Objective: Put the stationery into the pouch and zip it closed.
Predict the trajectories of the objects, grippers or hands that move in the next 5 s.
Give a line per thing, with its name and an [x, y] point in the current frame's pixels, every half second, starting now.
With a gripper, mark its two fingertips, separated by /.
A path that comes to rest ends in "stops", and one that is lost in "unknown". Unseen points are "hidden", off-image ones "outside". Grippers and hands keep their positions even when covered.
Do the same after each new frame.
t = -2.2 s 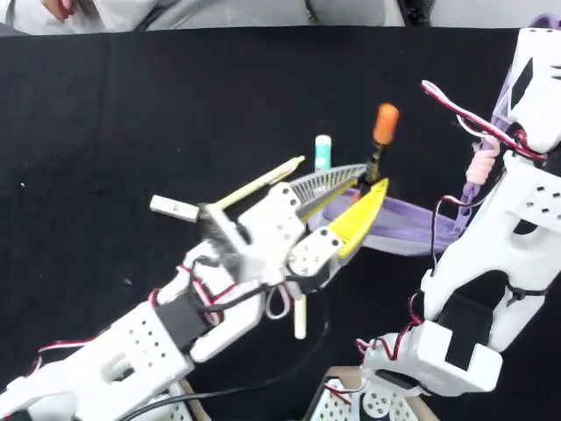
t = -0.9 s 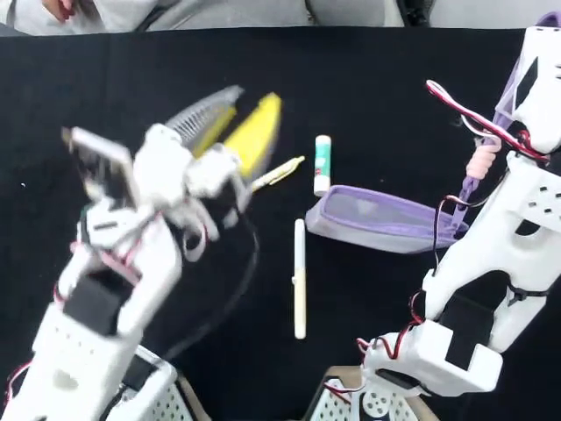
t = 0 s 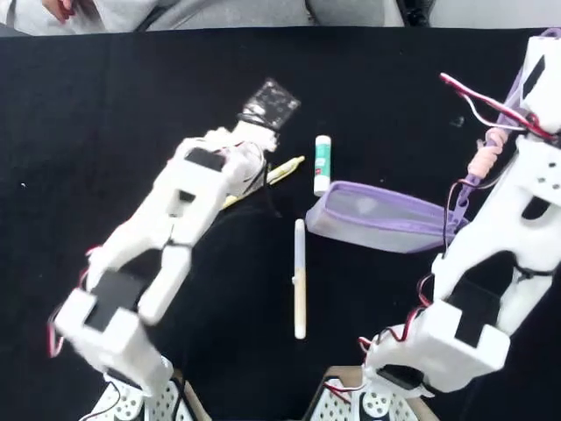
yellow pen: [257, 185] [257, 185] [262, 140] [266, 95] [277, 59] [313, 58] [299, 73] [253, 99] [207, 125] [259, 129] [335, 129]
left gripper: [238, 164]/[259, 180] [252, 176]/[262, 189] [258, 134]/[271, 143] [265, 92]/[281, 96] [277, 58]/[295, 61] [306, 61]/[329, 66] [291, 77]/[317, 83] [245, 101]/[273, 108] [199, 126]/[230, 133] [251, 129]/[280, 138] [328, 126]/[354, 138]
right gripper: [540, 49]/[552, 54] [536, 54]/[549, 60] [535, 58]/[547, 63] [533, 61]/[545, 66] [531, 63]/[543, 68] [531, 63]/[543, 68] [531, 64]/[543, 69] [530, 65]/[542, 70] [529, 66]/[541, 71] [527, 69]/[539, 74] [524, 72]/[536, 78]

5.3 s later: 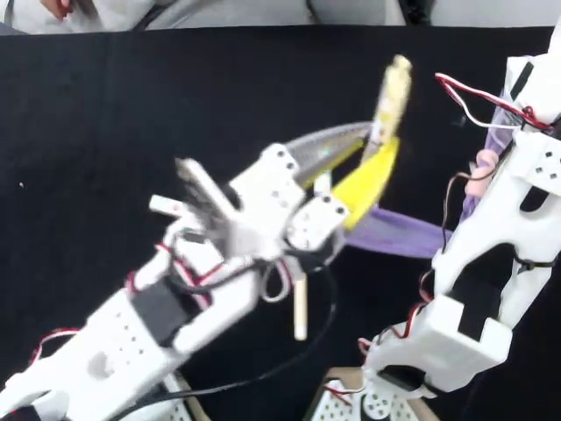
yellow pen: [381, 128] [390, 151] [379, 142] [401, 160] [418, 175] hidden [368, 225] [361, 210] [374, 217] [385, 222] [386, 222]
purple mesh zipper pouch: [382, 228] [382, 228] [386, 217] [386, 218] [386, 218] [386, 218] [388, 211] [387, 196] stops
left gripper: [374, 125]/[398, 139] [386, 144]/[405, 157] [371, 139]/[394, 153] [391, 154]/[414, 171] [388, 156]/[415, 173] [295, 102]/[340, 117] [271, 170]/[309, 178] [267, 222]/[302, 226] [276, 244]/[307, 247] [285, 262]/[309, 264] [287, 262]/[301, 265]
right gripper: [522, 75]/[535, 80] [522, 74]/[535, 79] [517, 72]/[529, 77] [517, 72]/[529, 77] [517, 72]/[529, 77] [516, 73]/[529, 78] [533, 60]/[545, 65] [529, 68]/[541, 73] [525, 71]/[537, 76] stops

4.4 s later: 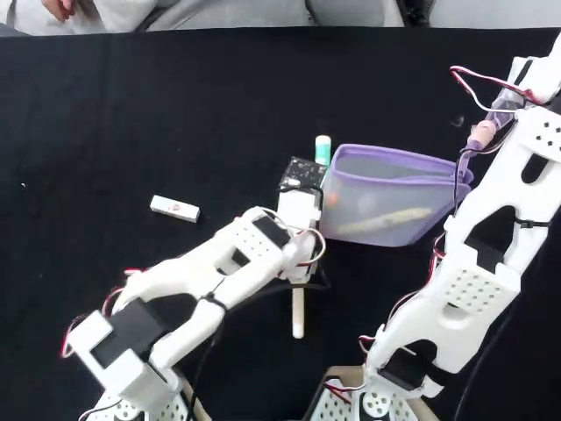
cream pen with white cap: [299, 278] [293, 274] [272, 242] [271, 166] [315, 106] [366, 102] [396, 104] [398, 98] [395, 114] [384, 162] [373, 210]
left gripper: [282, 261]/[311, 263] [287, 262]/[302, 265] [270, 225]/[285, 228] [267, 141]/[286, 145] [308, 85]/[330, 92] [361, 83]/[384, 92] [393, 84]/[415, 95] [397, 74]/[419, 86] [387, 67]/[412, 80] [358, 65]/[391, 79] [330, 64]/[370, 79]

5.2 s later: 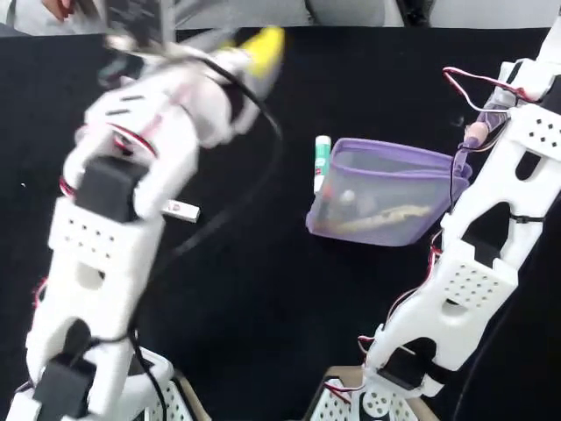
green and white glue stick: [323, 165] [323, 165] [323, 165] [325, 165] [308, 144] [290, 122] [296, 94] [362, 78] [395, 114] [366, 126] [324, 130]
left gripper: [238, 28]/[280, 29] [238, 56]/[276, 60] [296, 121]/[328, 121] [309, 155]/[337, 157] [296, 131]/[321, 133] [282, 107]/[304, 109] [293, 67]/[317, 69] [360, 46]/[394, 58] [396, 84]/[432, 102] [366, 94]/[405, 112] [321, 95]/[364, 111]
right gripper: [511, 77]/[523, 82] [511, 77]/[523, 82] [511, 77]/[523, 82] [511, 77]/[523, 82] [511, 77]/[523, 82] [511, 77]/[523, 82] [501, 78]/[513, 84] stops

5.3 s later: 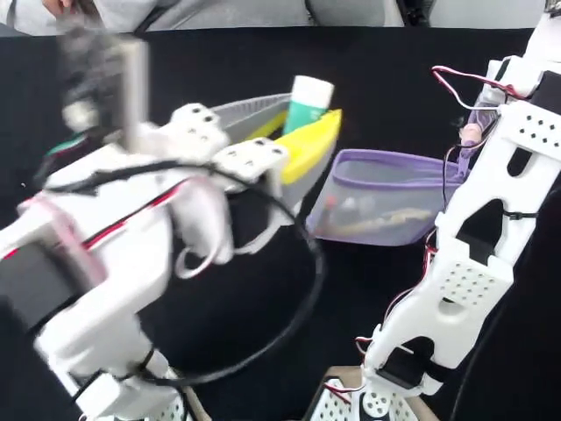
green and white glue stick: [299, 132] [315, 131] [332, 131] [351, 128] [374, 122] [398, 116] [404, 129] [405, 146] [406, 164] [392, 172] [374, 179]
left gripper: [295, 96]/[340, 111] [311, 98]/[354, 113] [328, 101]/[368, 115] [347, 101]/[386, 115] [372, 97]/[408, 112] [397, 93]/[429, 109] [407, 104]/[436, 122] [413, 119]/[439, 139] [419, 135]/[442, 156] [369, 118]/[395, 137] [305, 94]/[334, 110]

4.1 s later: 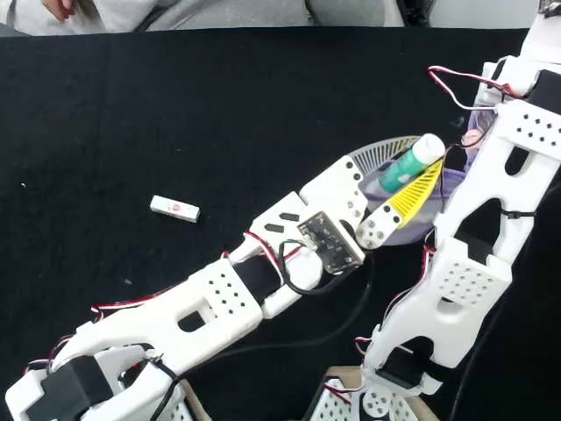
green and white glue stick: [407, 168] [389, 174] [370, 180] [352, 186] [357, 191] [361, 196] stops
white eraser: [174, 209] [174, 209] [174, 209] [174, 209] [174, 209] [174, 209] [177, 208] [178, 204] [177, 166] [241, 115] [322, 63]
left gripper: [421, 138]/[443, 160] [356, 113]/[382, 132] [292, 89]/[322, 104] [227, 65]/[262, 76] [200, 125]/[215, 144] [173, 185]/[167, 211] [179, 191]/[180, 214] [180, 195]/[184, 211] [180, 158]/[188, 172] [239, 107]/[257, 120] [313, 56]/[343, 68]
right gripper: [493, 82]/[505, 87] [493, 82]/[505, 87] [493, 82]/[505, 87] [493, 82]/[505, 87] [485, 83]/[497, 88] [478, 84]/[490, 89] stops

